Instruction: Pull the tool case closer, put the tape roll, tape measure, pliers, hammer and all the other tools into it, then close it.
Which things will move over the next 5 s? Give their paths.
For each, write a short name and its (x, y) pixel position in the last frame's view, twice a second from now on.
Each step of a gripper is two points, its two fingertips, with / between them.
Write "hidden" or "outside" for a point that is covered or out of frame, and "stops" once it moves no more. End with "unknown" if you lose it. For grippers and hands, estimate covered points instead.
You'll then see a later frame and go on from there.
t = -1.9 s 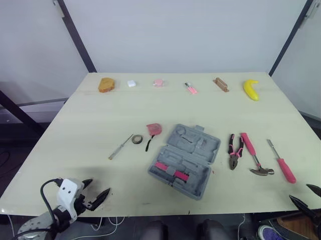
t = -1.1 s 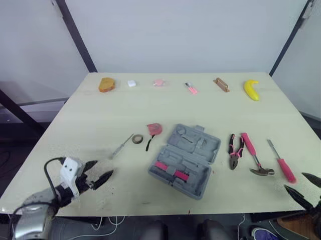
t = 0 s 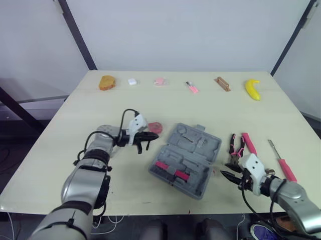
grey tool case: (185, 161) (184, 161) (184, 161) (183, 159) (182, 159) (182, 158) (182, 160) (182, 167) (183, 168) (184, 171) (185, 175)
left gripper: (157, 134)/(159, 136) (161, 138)/(162, 140) (160, 139)/(161, 140) (160, 141)/(161, 142) (161, 143)/(162, 144) (163, 143)/(164, 144) (162, 146)/(164, 148) (160, 155)/(161, 156) (160, 158)/(161, 160) (160, 163)/(161, 164) (159, 169)/(160, 170)
right gripper: (224, 164)/(220, 170) (217, 166)/(216, 168) (211, 163)/(210, 165) (208, 161)/(207, 162) (207, 159)/(206, 160) (206, 159)/(205, 160) (206, 160)/(205, 161) (207, 165)/(206, 166) (207, 164)/(206, 165) (208, 165)/(207, 165) (208, 167)/(207, 168)

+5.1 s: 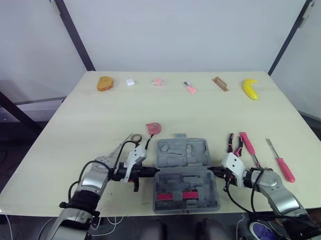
grey tool case: (185, 176) (185, 178) (184, 179) (183, 181) (183, 184) (183, 186) (183, 189) (184, 190) stops
left gripper: (159, 170)/(160, 171) (159, 171)/(160, 173) (159, 172)/(160, 173) (157, 174)/(158, 175) (156, 176)/(157, 177) (156, 178)/(157, 180) (156, 181)/(157, 182) (157, 182)/(158, 184) stops
right gripper: (208, 167)/(207, 169) (208, 170)/(207, 171) (208, 170)/(207, 172) (207, 173)/(206, 174) (207, 175)/(206, 176) (207, 177)/(206, 178) (208, 179)/(207, 181) (209, 181)/(208, 182) (209, 182)/(208, 184) stops

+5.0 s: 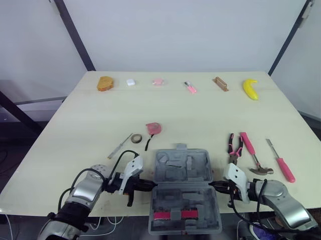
black tape roll: (137, 139) (137, 139) (137, 139) (137, 139) (137, 139) (137, 139) hidden hidden (134, 138) (150, 145) (162, 151)
left gripper: (156, 184)/(158, 185) (131, 182)/(137, 186) (105, 181)/(116, 186) (79, 179)/(95, 187) (96, 162)/(110, 173) (114, 142)/(122, 154) (129, 140)/(131, 153) (135, 138)/(134, 149) (135, 136)/(134, 144) (151, 143)/(149, 149) (163, 148)/(160, 155)
right gripper: (209, 183)/(208, 185) (246, 186)/(240, 189) (283, 189)/(272, 194) (320, 193)/(304, 198) (305, 179)/(288, 190) (247, 148)/(239, 170) (238, 153)/(233, 179) (235, 153)/(231, 180) (235, 150)/(230, 177) (237, 149)/(232, 175) (240, 150)/(235, 176)

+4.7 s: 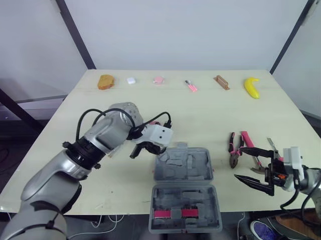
black tape roll: (160, 149) (162, 151) (164, 153) stops
left gripper: (161, 147)/(159, 154) (163, 149)/(161, 156) (165, 151)/(163, 159) (166, 151)/(164, 160) (166, 151)/(164, 160) (166, 151)/(164, 161) (167, 149)/(164, 163) (169, 147)/(166, 160) (172, 144)/(170, 156) (172, 144)/(171, 155) (172, 146)/(172, 154)
right gripper: (239, 149)/(234, 175) (241, 150)/(236, 176) (242, 152)/(238, 178) (243, 153)/(239, 179) (243, 152)/(238, 178) (243, 152)/(238, 177) (243, 152)/(237, 176) (243, 152)/(237, 177) (242, 151)/(235, 175) (239, 150)/(231, 174) (237, 151)/(229, 175)

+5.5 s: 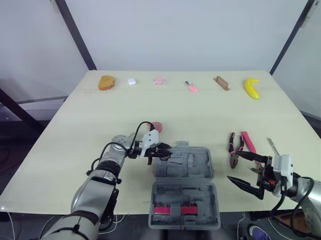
pink tape measure: (154, 129) (154, 129) (154, 129) (154, 129) (154, 129) (154, 129) (155, 129) (158, 127) (156, 130) (152, 135) (146, 151)
left gripper: (172, 147)/(173, 153) (173, 149)/(174, 155) (171, 149)/(172, 156) (144, 155)/(147, 161) (97, 170)/(107, 176) (97, 167)/(112, 174) (127, 143)/(142, 151) (146, 135)/(159, 140) (149, 137)/(157, 140) (147, 144)/(150, 145) (140, 161)/(144, 163)
right gripper: (235, 152)/(226, 175) (235, 153)/(227, 176) (239, 148)/(230, 170) (269, 153)/(255, 167) (311, 178)/(293, 186) (302, 178)/(288, 189) (267, 151)/(254, 170) (252, 148)/(242, 170) (247, 149)/(237, 172) (243, 152)/(234, 175) (239, 155)/(233, 180)

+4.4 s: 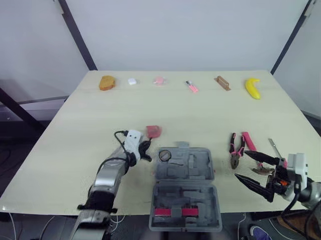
pink tape measure: (153, 132) (147, 148) (140, 163) (135, 176) (135, 176) (136, 176) (135, 176) (151, 169) (177, 159) (203, 151) (213, 164)
left gripper: (149, 141)/(151, 142) (141, 158)/(145, 160) (134, 174)/(140, 178) (128, 184)/(135, 192) (128, 169)/(132, 188) (136, 166)/(138, 187) (138, 168)/(139, 187) (153, 158)/(153, 180) (180, 147)/(178, 171) (207, 140)/(205, 164) (198, 144)/(194, 170)
right gripper: (244, 151)/(234, 173) (240, 154)/(233, 179) (236, 157)/(232, 184) (233, 159)/(231, 188) (232, 158)/(230, 186) (233, 155)/(230, 183) (233, 155)/(229, 183) (227, 153)/(223, 176) (215, 152)/(212, 163) (203, 153)/(200, 149) (214, 165)/(212, 161)

